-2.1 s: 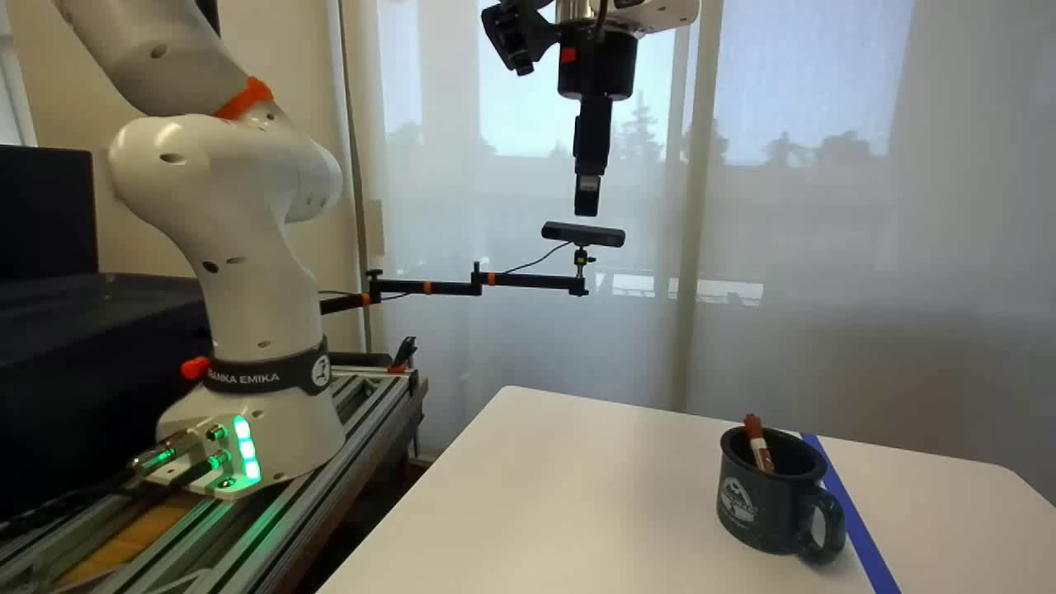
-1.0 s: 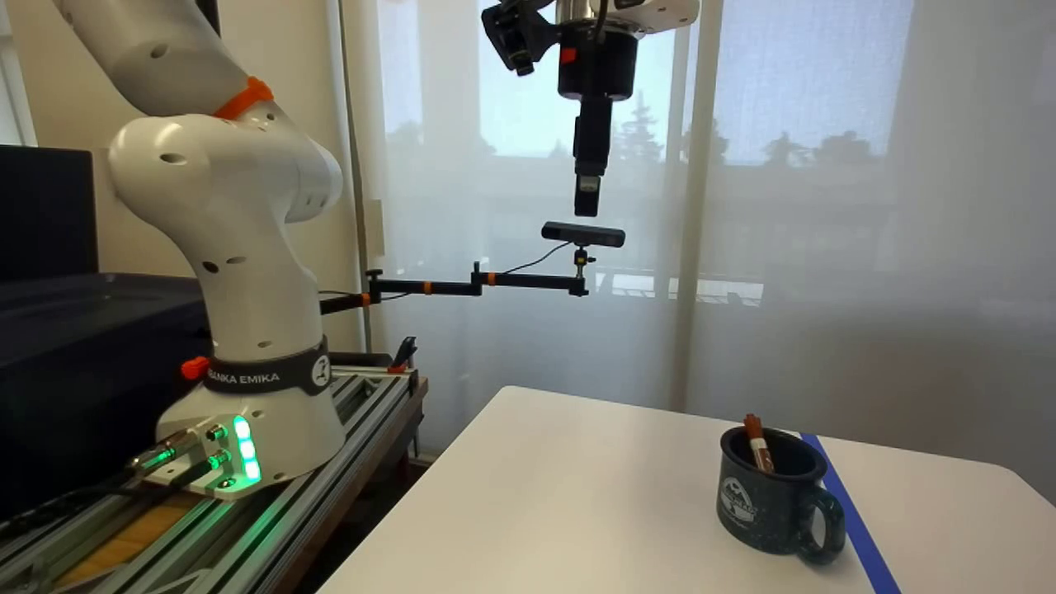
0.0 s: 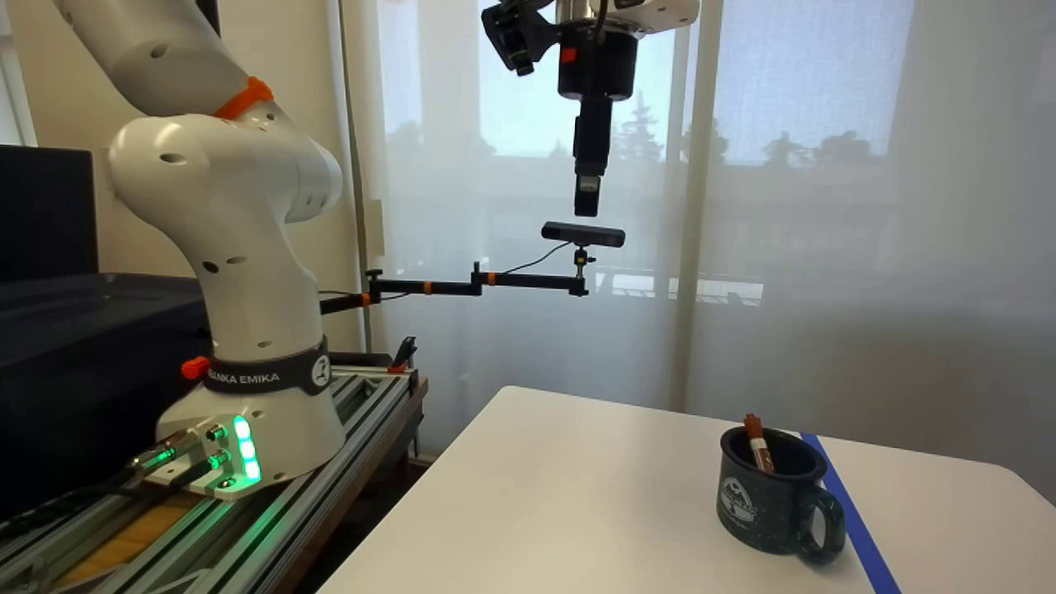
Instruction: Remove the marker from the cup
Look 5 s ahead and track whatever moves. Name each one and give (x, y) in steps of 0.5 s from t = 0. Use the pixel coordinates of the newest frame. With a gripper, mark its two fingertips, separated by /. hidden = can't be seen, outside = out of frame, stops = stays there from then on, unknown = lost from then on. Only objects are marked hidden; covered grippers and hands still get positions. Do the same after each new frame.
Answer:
gripper: (586, 216)/(583, 210) (592, 221)/(591, 213) (638, 243)/(643, 223) (681, 251)/(703, 221) (708, 271)/(748, 235) (717, 294)/(767, 252) (715, 323)/(769, 283) (713, 358)/(773, 319) (709, 377)/(773, 340) (718, 382)/(784, 346) (717, 402)/(784, 368)

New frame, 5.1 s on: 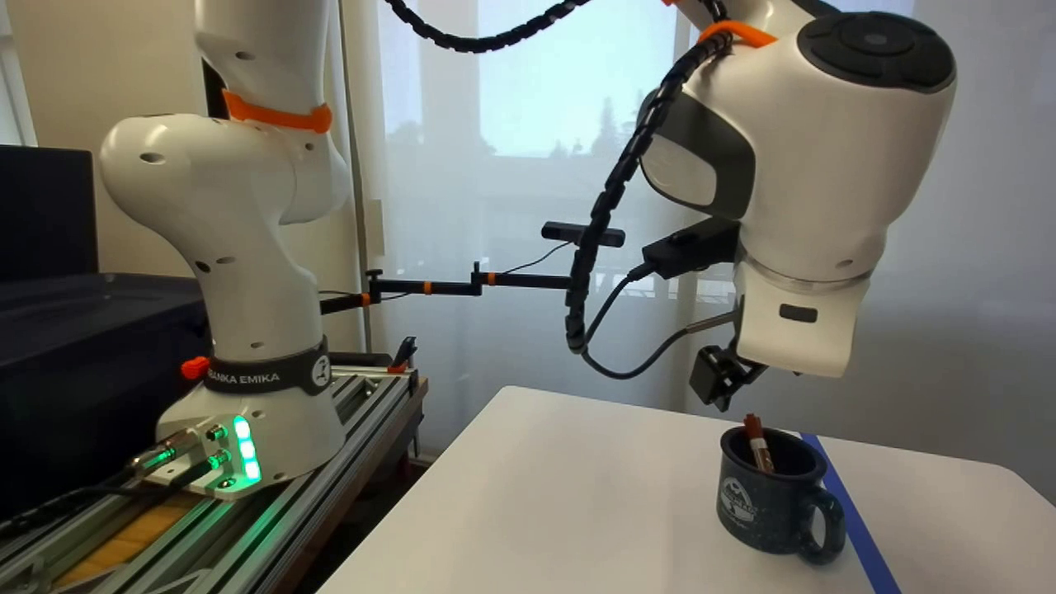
gripper: (718, 405)/(786, 372) (732, 415)/(802, 383) (748, 408)/(792, 391) (750, 419)/(794, 406) (754, 424)/(789, 416) (746, 427)/(785, 420) (747, 431)/(784, 425) (737, 435)/(780, 431) (733, 448)/(772, 447) (742, 448)/(780, 446) (742, 449)/(779, 448)

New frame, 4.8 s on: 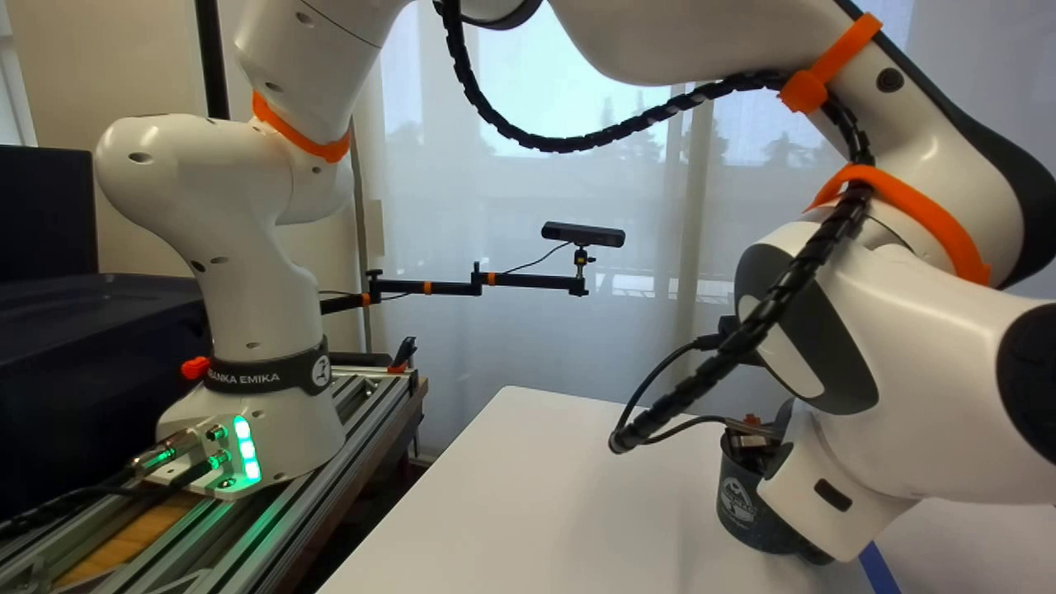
red-capped marker: (767, 465) (767, 465) (770, 447) (773, 428) (751, 390) (689, 386) (664, 407) (667, 453) (671, 466) (682, 470) (689, 470)
gripper: (743, 448)/(781, 447) (741, 451)/(774, 450) (751, 450)/(768, 450) (755, 417)/(771, 416) (728, 369)/(743, 367) (667, 369)/(680, 366) (646, 389)/(658, 387) (648, 433)/(661, 431) (645, 450)/(661, 448) (634, 442)/(683, 437) (639, 391)/(697, 383)

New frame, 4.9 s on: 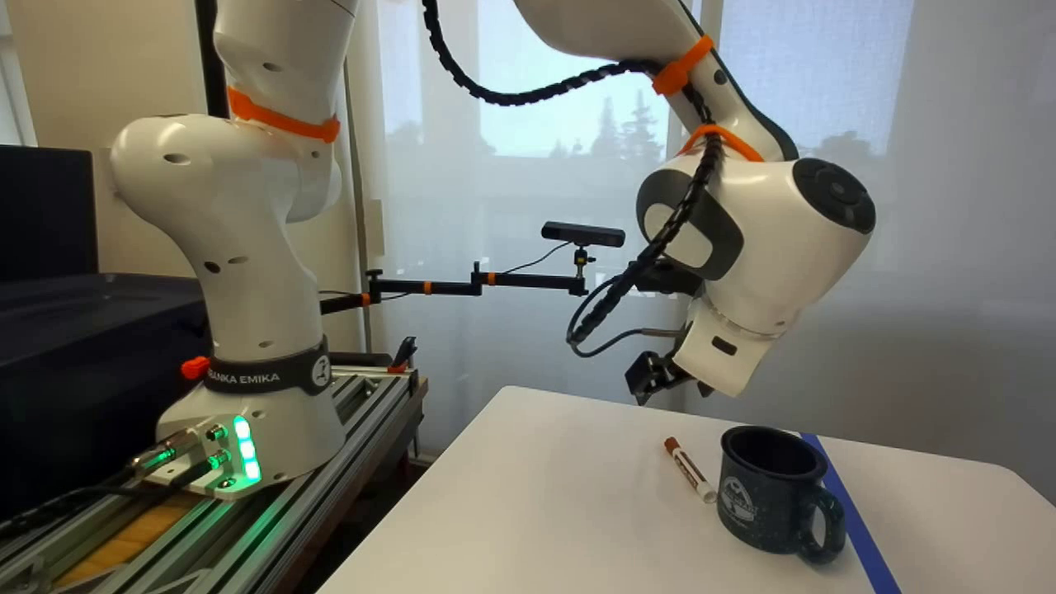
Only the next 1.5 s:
gripper: (639, 398)/(696, 390) (654, 383)/(718, 370) (673, 402)/(732, 384) (705, 389)/(736, 360)

